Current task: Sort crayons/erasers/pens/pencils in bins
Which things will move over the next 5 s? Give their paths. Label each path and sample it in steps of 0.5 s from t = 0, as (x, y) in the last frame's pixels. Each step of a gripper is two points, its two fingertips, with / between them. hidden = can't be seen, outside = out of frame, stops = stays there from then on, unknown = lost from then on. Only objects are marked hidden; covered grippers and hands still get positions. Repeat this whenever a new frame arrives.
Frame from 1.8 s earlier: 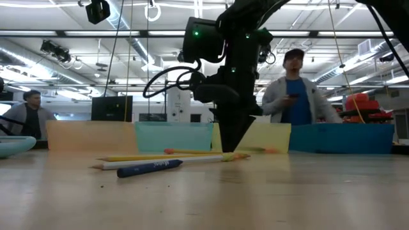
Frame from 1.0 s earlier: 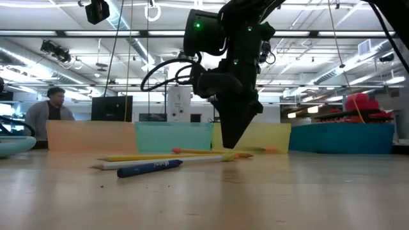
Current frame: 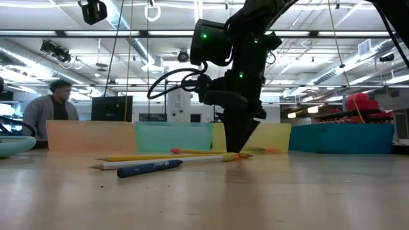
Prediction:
yellow pencil with pink eraser cap: (212, 153) (201, 151) (193, 92) (191, 108) (191, 104) (190, 116) hidden hidden hidden hidden hidden
yellow pencil with orange eraser: (167, 157) (167, 157) (167, 157) (167, 157) (167, 157) (167, 157) (167, 157) (167, 157) (167, 157) (170, 157) (181, 155)
robot's left gripper: outside outside outside outside outside (141, 10)/(141, 8) (142, 9)/(142, 8) (141, 7)/(141, 5) (132, 4)/(132, 2) (123, 10)/(123, 9) (123, 10)/(123, 9)
robot's right gripper: (233, 160)/(236, 159) (224, 156)/(226, 156) (210, 97)/(212, 99) (195, 107)/(198, 109) (193, 104)/(195, 106) (187, 115)/(190, 116) (185, 113)/(192, 118) (166, 69)/(171, 74) (209, 119)/(210, 123) (234, 144)/(233, 147) (239, 158)/(237, 159)

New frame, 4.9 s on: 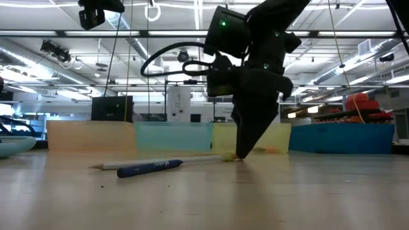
yellow pencil with orange eraser: (181, 155) (178, 155) (174, 155) (165, 143) (142, 84) hidden hidden hidden hidden hidden hidden
white pencil with yellow eraser cap: (162, 162) (159, 162) (156, 163) (153, 163) stops
translucent teal bin: (174, 137) (174, 137) (174, 137) (174, 137) (174, 137) (174, 137) (174, 137) (180, 137) stops
translucent yellow bin: (251, 138) (251, 138) (251, 138) (251, 138) (251, 138) (251, 138) (251, 138) (258, 138) stops
robot's left gripper: (123, 11)/(123, 9) (123, 11)/(123, 9) (125, 9)/(125, 7) (125, 9)/(126, 7) (127, 10)/(127, 9) (128, 9)/(128, 8) (127, 9)/(128, 8) (127, 10)/(128, 8) (127, 10)/(128, 7) (127, 7)/(127, 5) outside
robot's right gripper: (242, 158)/(240, 159) (226, 155)/(225, 155) (237, 165)/(236, 165) (216, 156)/(216, 156) (169, 94)/(171, 96) (188, 102)/(190, 103) (181, 125)/(183, 127) (186, 138)/(189, 140) (186, 137)/(191, 140) (178, 120)/(189, 128) (183, 87)/(193, 96)

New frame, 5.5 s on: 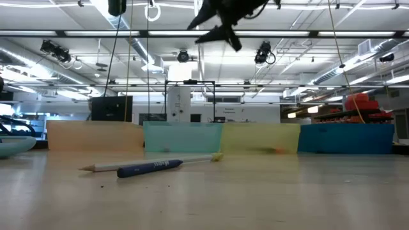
white pencil with yellow eraser cap: (151, 163) (151, 163) (151, 163) (151, 163) (151, 163) (151, 163) (151, 163) (151, 163) (149, 162) (160, 143) (174, 121)
robot's left gripper: outside outside (218, 23)/(219, 22) (221, 75)/(226, 68) (215, 122)/(221, 118) (216, 133)/(225, 129) (209, 157)/(221, 154) (204, 164)/(213, 163) (208, 159)/(211, 158) (213, 136)/(215, 135) (210, 98)/(211, 98)
robot's right gripper: (187, 35)/(195, 48) (221, 7)/(226, 18) (258, 8)/(260, 18) (263, 20)/(267, 27) (266, 24)/(270, 30) stops

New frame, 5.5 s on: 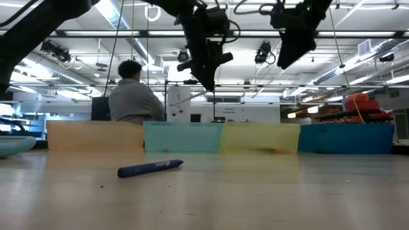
robot's left gripper: (210, 89)/(211, 89) (196, 120)/(198, 120) (193, 127)/(195, 127) (194, 128)/(197, 127) (191, 128)/(196, 128) (193, 122)/(198, 121) (190, 116)/(199, 115) (190, 111)/(201, 110) (192, 107)/(203, 105) (206, 85)/(217, 80) (225, 66)/(233, 60)
robot's right gripper: (277, 63)/(282, 66) (274, 70)/(280, 72) (277, 74)/(284, 76) (276, 74)/(283, 76) (274, 72)/(281, 74) (275, 73)/(282, 75) (275, 73)/(282, 75) (266, 65)/(274, 66) (269, 59)/(278, 59) (260, 64)/(267, 68) (269, 84)/(275, 89)

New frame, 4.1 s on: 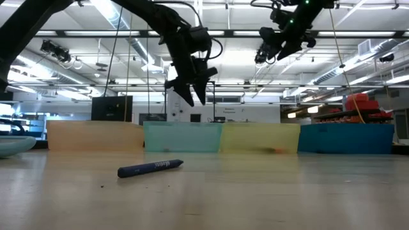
robot's left gripper: (193, 105)/(204, 103) (209, 80)/(218, 75) (231, 60)/(238, 54) (236, 50)/(239, 47) (240, 42)/(241, 41) (188, 68)/(194, 65) (169, 106)/(187, 101) (141, 147)/(157, 146) (141, 166)/(154, 167) (140, 171)/(148, 173) (145, 172)/(149, 173)
robot's right gripper: (269, 59)/(278, 60) (261, 69)/(268, 74) (269, 85)/(275, 91) (266, 76)/(272, 84) (267, 65)/(273, 75) (282, 30)/(286, 41) (297, 42)/(303, 52) stops

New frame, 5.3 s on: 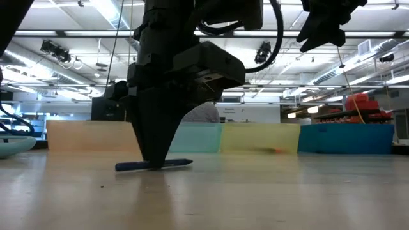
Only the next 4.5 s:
dark blue crayon: (153, 165) (161, 121) (168, 78) (160, 77) hidden hidden hidden hidden hidden hidden
robot's left gripper: (152, 163)/(155, 163) (173, 130)/(176, 130) (162, 79)/(164, 78) (151, 74)/(152, 74) (146, 81)/(147, 81) (114, 95)/(115, 95) (99, 106)/(101, 106) (98, 118)/(104, 120) (135, 113)/(142, 111) (155, 104)/(160, 102)
robot's right gripper: (298, 42)/(302, 52) (302, 46)/(306, 55) (301, 51)/(305, 57) (300, 51)/(305, 57) (309, 57)/(313, 62) (320, 63)/(324, 66) (321, 61)/(325, 66) (319, 56)/(328, 64) (280, 90)/(291, 95) (271, 98)/(285, 104)

